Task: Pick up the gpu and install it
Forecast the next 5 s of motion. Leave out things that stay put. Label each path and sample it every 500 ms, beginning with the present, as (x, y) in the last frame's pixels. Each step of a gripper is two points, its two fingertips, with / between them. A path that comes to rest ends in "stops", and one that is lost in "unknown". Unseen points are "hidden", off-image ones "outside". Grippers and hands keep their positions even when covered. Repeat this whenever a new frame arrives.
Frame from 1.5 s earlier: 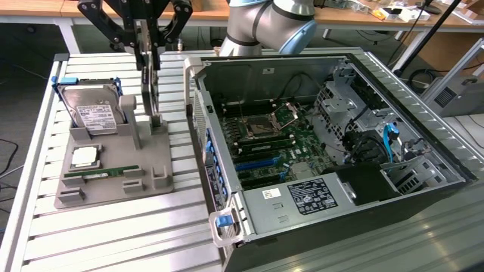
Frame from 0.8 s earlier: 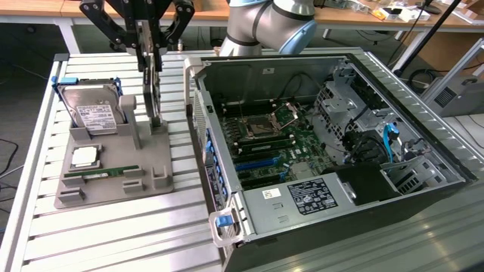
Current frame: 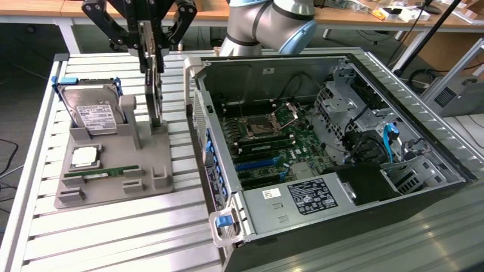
graphics card: (153, 79) (154, 80) (156, 80) (157, 80) (159, 81) (160, 81) (160, 81) (161, 82) (163, 82) stops
gripper: (158, 68)/(146, 69) (159, 69)/(147, 69) (161, 70)/(149, 70) (163, 70)/(151, 71) (164, 71)/(152, 71) (165, 71)/(153, 71) (167, 72)/(155, 72) (167, 72)/(155, 72) stops

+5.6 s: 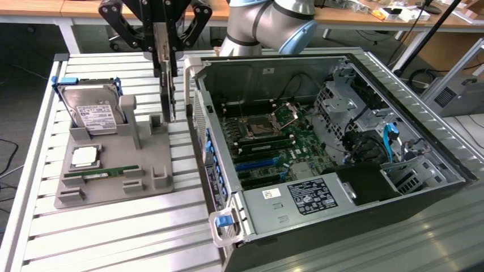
graphics card: (166, 82) (167, 82) (168, 82) (169, 82) (170, 82) (171, 82) (172, 82) (173, 83) (175, 83) stops
gripper: (172, 73)/(160, 74) (173, 73)/(161, 74) (174, 74)/(162, 74) (175, 74)/(163, 74) (175, 74)/(163, 75) (176, 74)/(164, 75) (177, 74)/(165, 75) (178, 75)/(166, 75) (180, 75)/(168, 76) stops

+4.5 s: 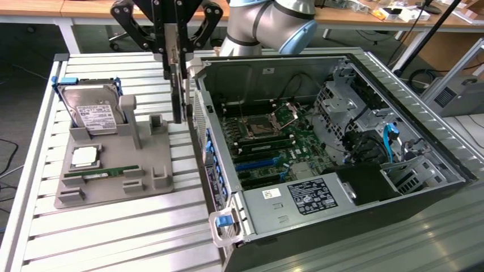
graphics card: (177, 83) (178, 83) (179, 84) (180, 84) (181, 84) (182, 84) (183, 84) (185, 84) (188, 85) (192, 86) (194, 87)
gripper: (181, 75)/(169, 76) (183, 76)/(171, 76) (184, 76)/(172, 76) (185, 76)/(173, 77) (186, 76)/(174, 77) (186, 77)/(175, 77) (187, 77)/(175, 77) (188, 77)/(176, 78) (190, 78)/(178, 79) (196, 81)/(184, 82) (198, 79)/(186, 80)

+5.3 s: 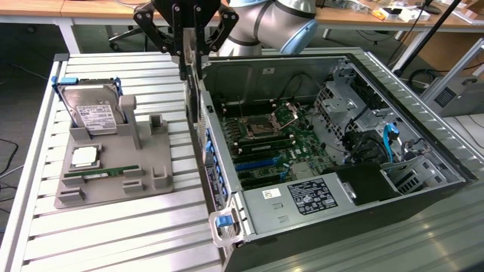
graphics card: (194, 85) (192, 82) (192, 82) (193, 81) (194, 81) (195, 81) (197, 81) (199, 81) (200, 81) (202, 81) (204, 81)
gripper: (196, 76)/(185, 77) (195, 71)/(184, 71) (195, 71)/(184, 71) (195, 70)/(184, 70) (195, 69)/(184, 70) (197, 70)/(186, 70) (199, 70)/(188, 70) (201, 70)/(190, 70) (203, 70)/(192, 70) stops

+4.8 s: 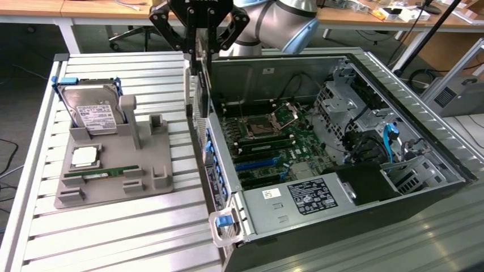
graphics card: (203, 81) (206, 81) (208, 82) (209, 82) (211, 82) (213, 82) (215, 82) (217, 82) stops
gripper: (206, 70)/(195, 71) (208, 70)/(197, 71) (209, 70)/(199, 71) (211, 70)/(201, 71) (212, 71)/(202, 71) (214, 71)/(204, 71) (216, 71)/(205, 71) (217, 71)/(207, 71) (219, 71)/(208, 71) stops

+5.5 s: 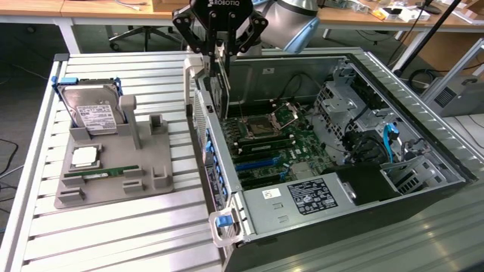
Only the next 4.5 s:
graphics card: (222, 83) (223, 83) (225, 83) (226, 83) (227, 84) (229, 84) (230, 84) stops
gripper: (223, 71)/(212, 72) (224, 72)/(214, 72) (225, 72)/(215, 72) (226, 72)/(216, 72) (227, 72)/(217, 73) (229, 73)/(219, 73) (230, 73)/(220, 73) (231, 73)/(221, 73) stops

